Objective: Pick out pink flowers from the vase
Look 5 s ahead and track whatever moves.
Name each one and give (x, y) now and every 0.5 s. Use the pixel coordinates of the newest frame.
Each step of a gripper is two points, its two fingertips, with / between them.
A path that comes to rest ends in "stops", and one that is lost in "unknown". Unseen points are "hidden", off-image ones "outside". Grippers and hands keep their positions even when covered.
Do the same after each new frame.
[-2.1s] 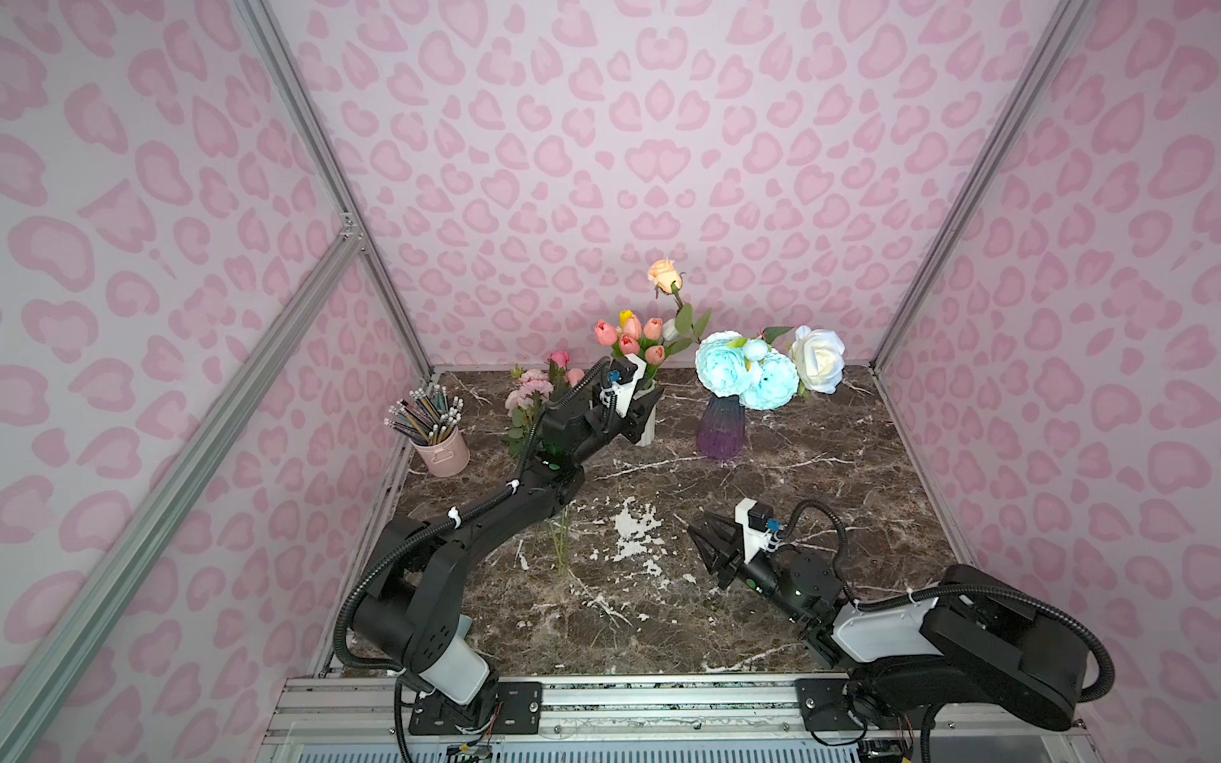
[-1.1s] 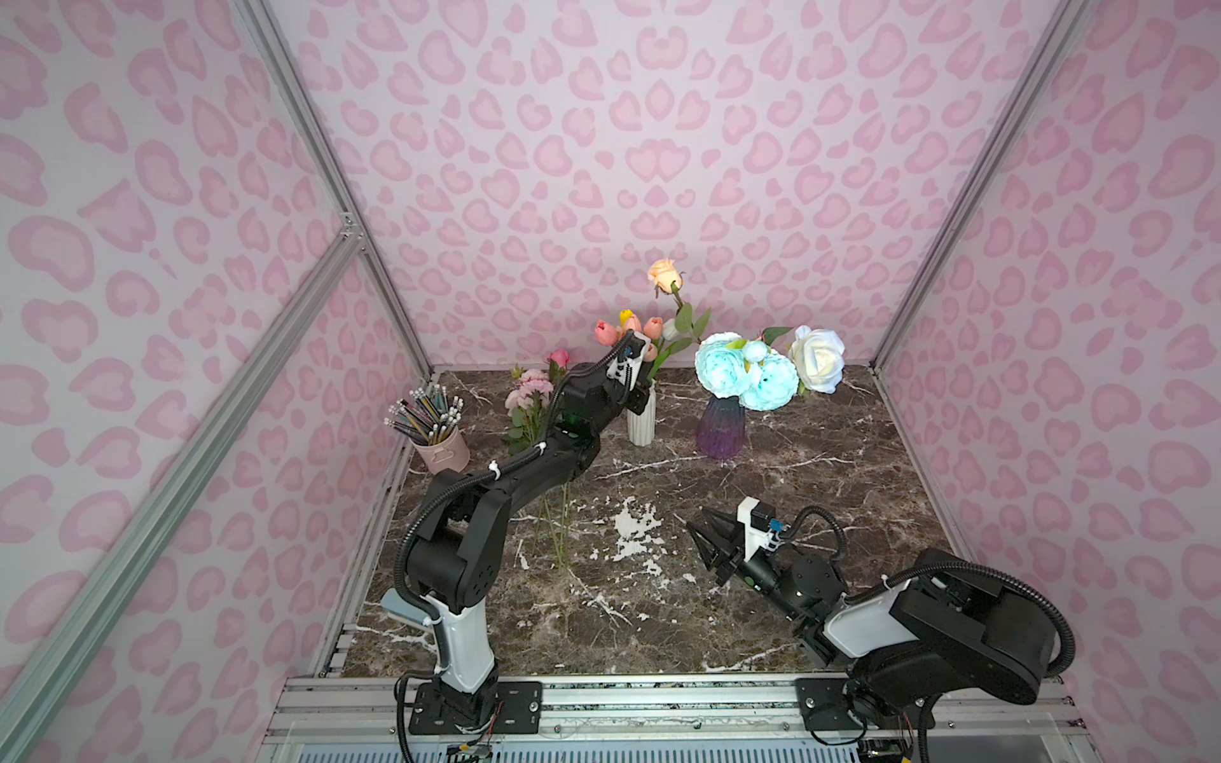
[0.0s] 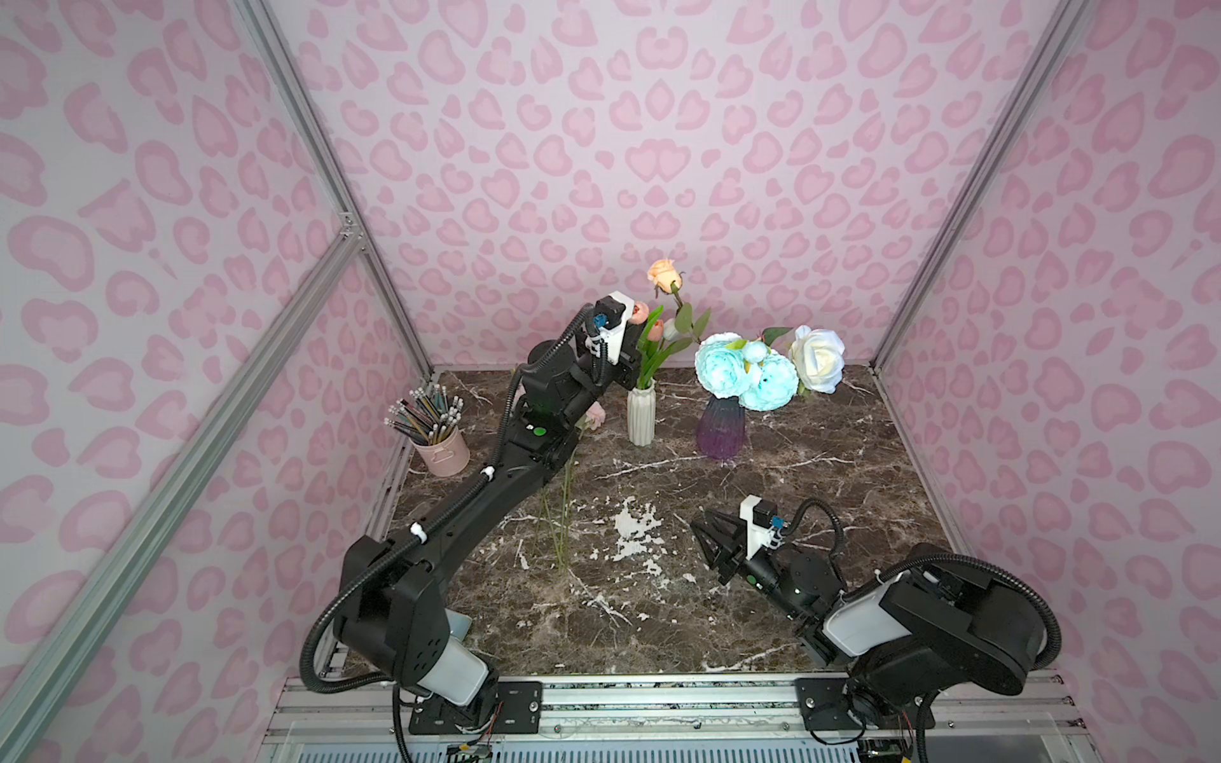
peach-pink tulip: (647, 345) (604, 363) (610, 460) (623, 487) (635, 515) (650, 491) (677, 476) (685, 490) (677, 521) (672, 542) (672, 542)
robot's left gripper: (644, 318)/(646, 319) (598, 331)/(600, 333) (613, 441)/(615, 443) (638, 495)/(639, 497) (640, 497)/(641, 499) (632, 479)/(645, 508) (581, 481)/(605, 500) stops
robot's right gripper: (693, 522)/(706, 512) (682, 502)/(696, 488) (683, 532)/(700, 503) (663, 548)/(675, 518) (652, 541)/(657, 530) (662, 532)/(662, 532) (680, 529)/(680, 528) (688, 536)/(688, 536) (672, 573)/(672, 573) (671, 570)/(681, 573) (679, 521)/(693, 520)

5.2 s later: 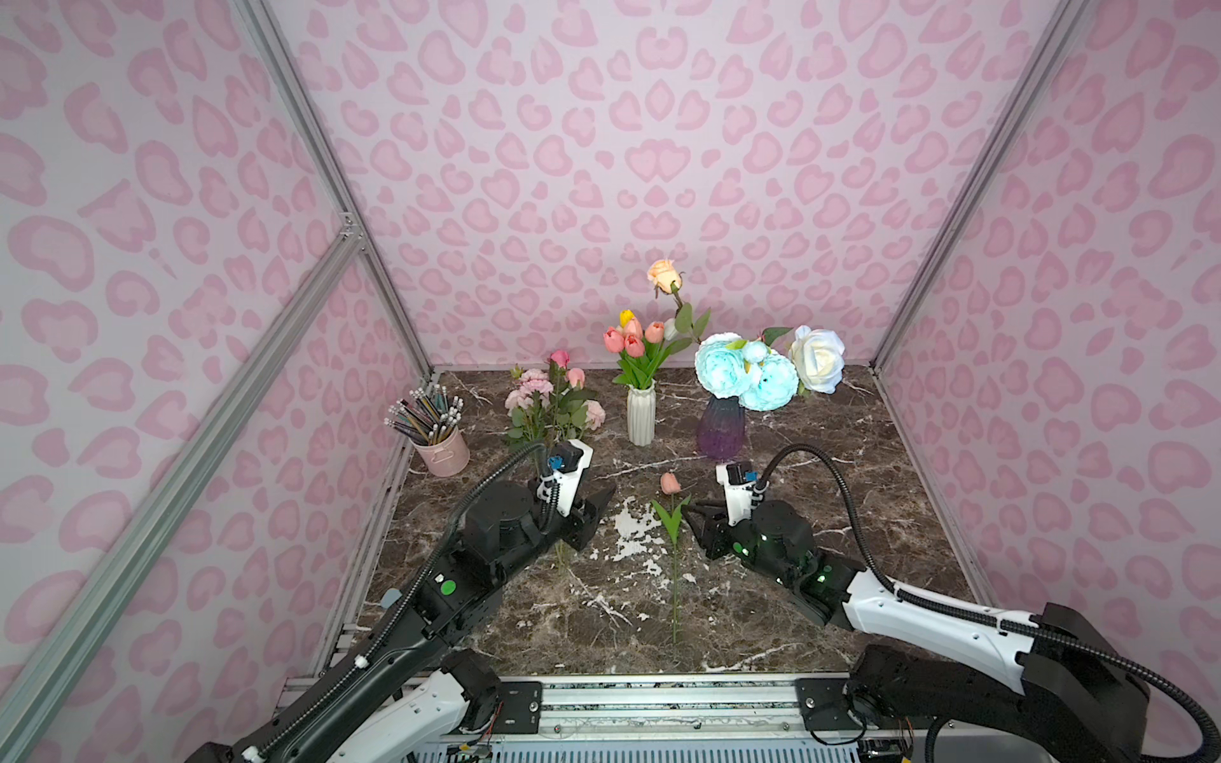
pink tulip: (628, 372) (628, 372) (628, 372) (628, 372) (625, 366) (616, 353) (601, 334) (585, 315) (555, 317) (594, 413) (621, 458)
robot's left gripper: (590, 470)/(614, 486) (599, 395)/(627, 404) (613, 366)/(630, 372) (616, 351)/(627, 355) (614, 341)/(621, 343) (612, 328)/(616, 329) (600, 308)/(604, 309) (584, 282)/(586, 282) (543, 288)/(547, 289) (579, 392)/(582, 394) (616, 436)/(617, 438)
robot's right gripper: (682, 509)/(695, 504) (682, 522)/(695, 511) (672, 519)/(685, 508) (665, 521)/(677, 509) (658, 524)/(669, 511) (655, 525)/(666, 512) (653, 524)/(664, 511) (651, 523)/(662, 511) (651, 522)/(662, 510) (650, 504)/(663, 483) (620, 504)/(633, 481)

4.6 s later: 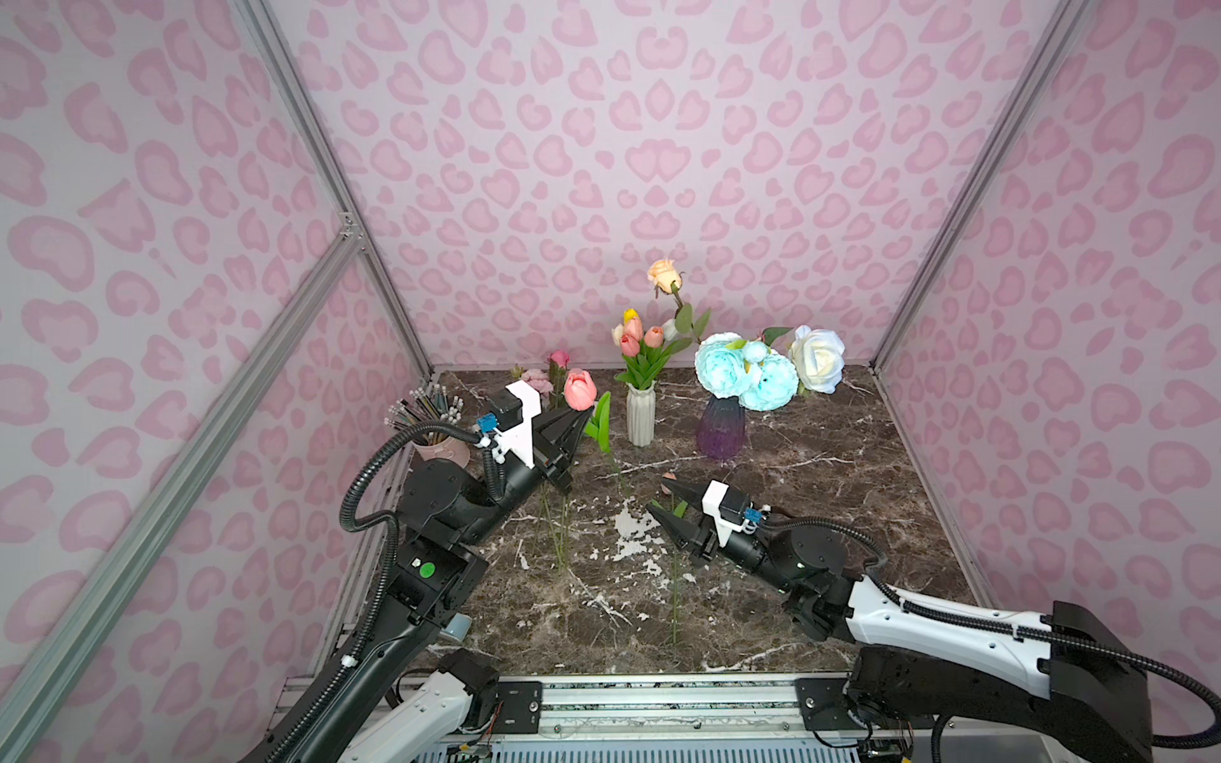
pink tulip: (599, 425) (623, 457) (635, 454) (660, 479) (686, 520) (698, 534) (693, 537) (688, 539) stops
robot's left gripper: (588, 401)/(590, 403) (617, 439)/(618, 442) (616, 442)/(628, 459) (598, 466)/(618, 484) (589, 467)/(611, 484) (590, 468)/(612, 486) (591, 468)/(613, 487) (592, 469)/(613, 487) (592, 468)/(613, 487) (593, 469)/(615, 487) (616, 435)/(638, 451)
robot's right gripper: (648, 503)/(661, 481) (619, 503)/(630, 482) (630, 492)/(631, 491) (659, 523)/(659, 523) (693, 563)/(694, 563) (695, 565)/(696, 565) (685, 566)/(693, 567) (685, 563)/(691, 563) (682, 561)/(686, 561) (686, 563)/(696, 562) (683, 511)/(693, 507)

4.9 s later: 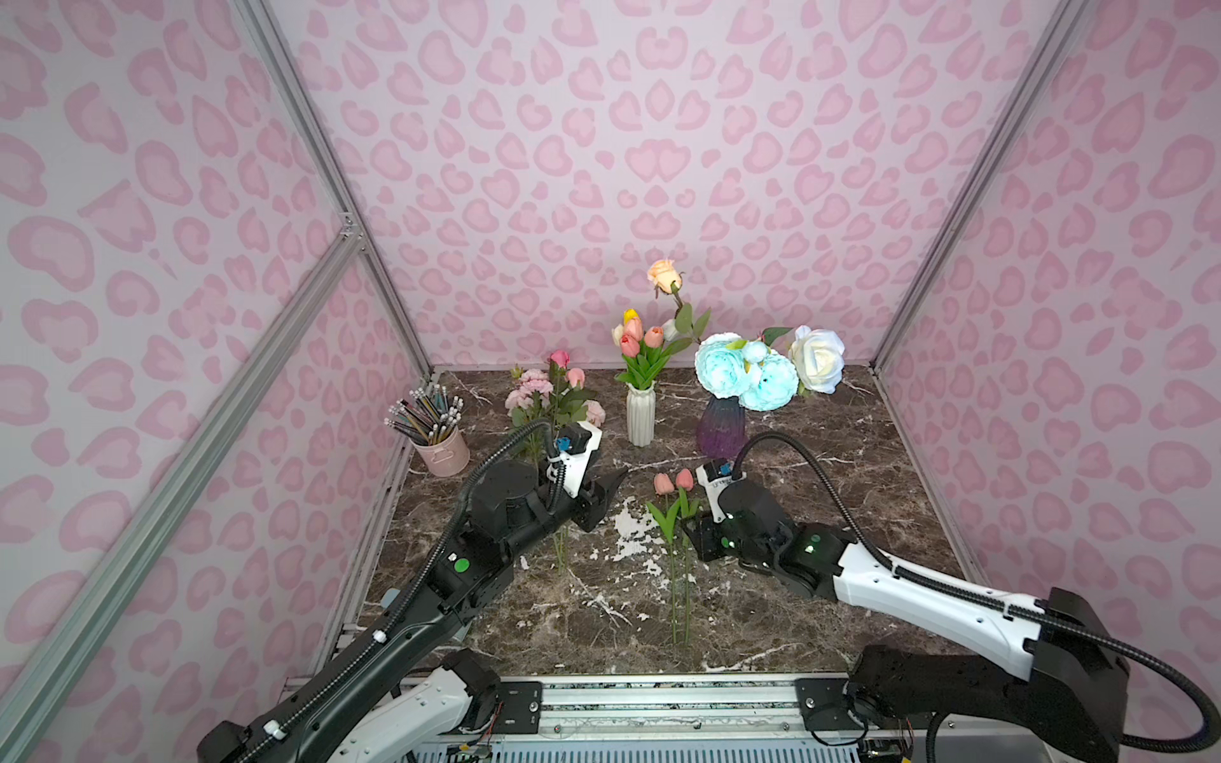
pink tulip: (635, 378) (635, 378) (635, 378) (633, 376) (630, 375) (630, 374) (632, 374) (632, 372) (629, 361) (618, 346) (598, 353)
robot's left gripper: (604, 453)/(627, 470) (629, 388)/(647, 398) (633, 369)/(646, 376) (637, 360)/(645, 363) (633, 356)/(640, 360) (627, 358)/(635, 362) (623, 357)/(635, 363) (624, 350)/(629, 353) (622, 339)/(625, 340) (612, 312)/(615, 313) (575, 300)/(578, 302)
robot's right gripper: (682, 523)/(693, 520) (667, 513)/(677, 504) (649, 523)/(660, 511) (649, 518)/(660, 507) (646, 519)/(657, 508) (644, 520)/(655, 509) (643, 520)/(654, 509) stops

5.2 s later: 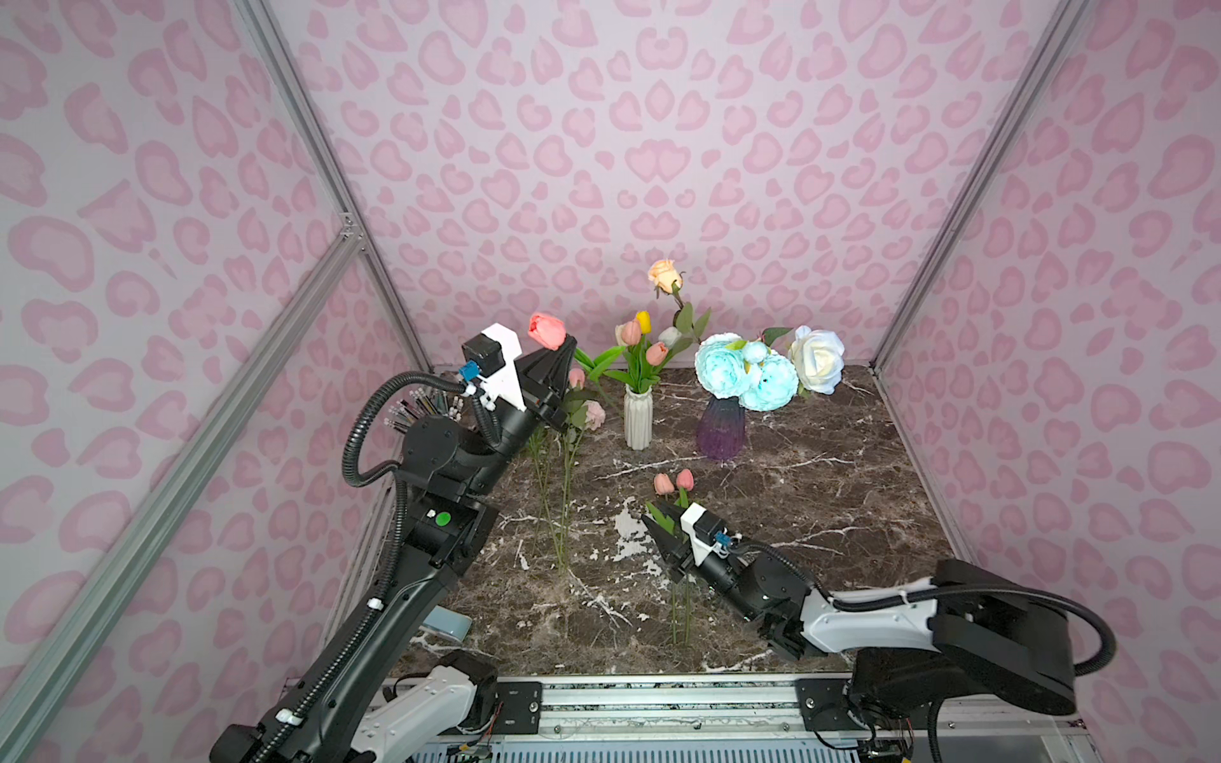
pink tulip: (586, 364) (624, 460) (637, 477) (643, 483) (680, 481) (713, 515) (712, 534) (698, 540) stops
robot's left gripper: (572, 338)/(574, 339) (609, 430)/(611, 432) (627, 453)/(629, 455) (627, 456)/(632, 462) (602, 473)/(621, 491) stops
robot's right gripper: (643, 515)/(656, 501) (652, 526)/(667, 504) (644, 521)/(656, 502) (645, 514)/(646, 513) (671, 530)/(672, 529) (711, 564)/(712, 564) (708, 577)/(709, 578) (693, 577)/(696, 577) (691, 571)/(704, 572) (703, 555)/(724, 558) (716, 531)/(739, 533)

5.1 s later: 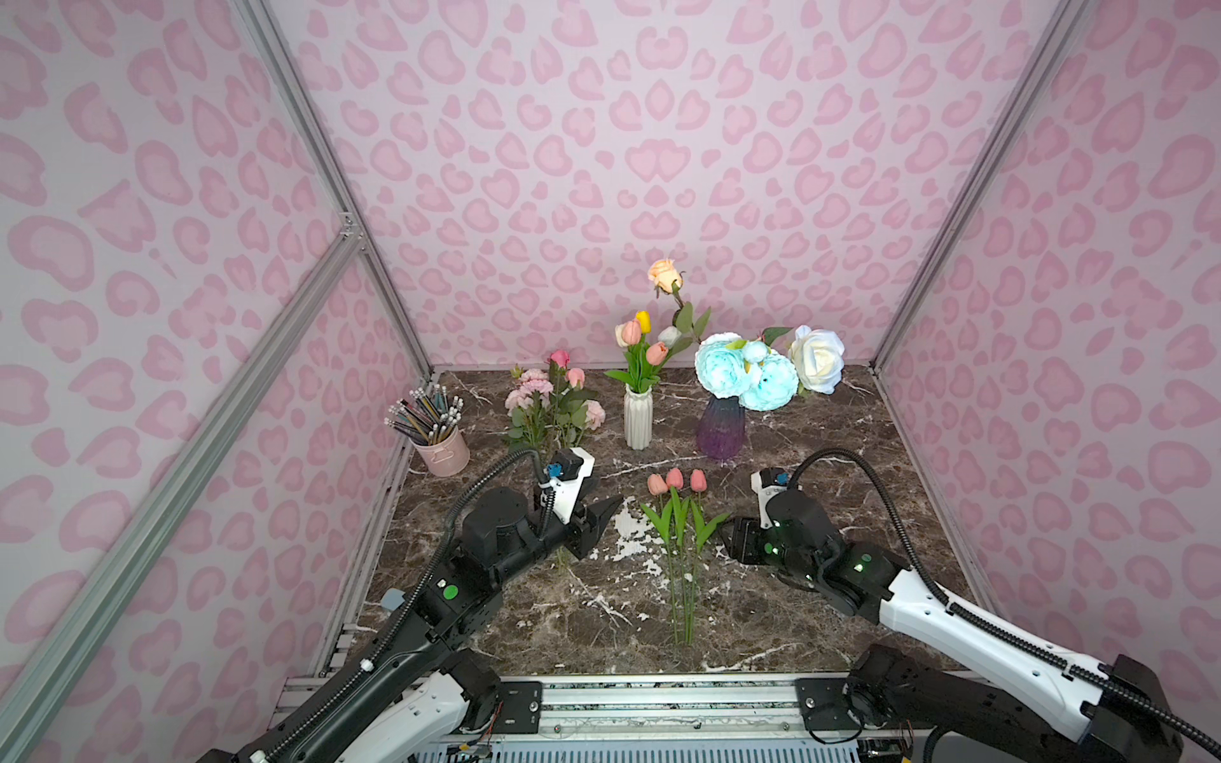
salmon-pink tulip: (649, 380) (649, 380) (649, 380) (649, 380) (649, 379) (651, 378) (651, 376) (650, 372) (648, 361) (640, 340) (622, 320)
robot's left gripper: (600, 479)/(621, 496) (621, 431)/(642, 443) (648, 388)/(659, 398) (643, 371)/(653, 379) (649, 367)/(658, 375) (651, 363)/(661, 371) (651, 354)/(661, 363) (658, 355)/(660, 356) (655, 340)/(657, 342) (648, 309)/(650, 311) (621, 292)/(624, 294)
robot's right gripper: (718, 527)/(741, 529) (724, 511)/(746, 509) (712, 519)/(728, 510) (676, 532)/(690, 518) (672, 535)/(686, 520) (677, 529)/(691, 515) (678, 528)/(691, 515) (682, 527)/(695, 515) (683, 527)/(696, 515) (684, 527)/(697, 516) (680, 519)/(693, 506)

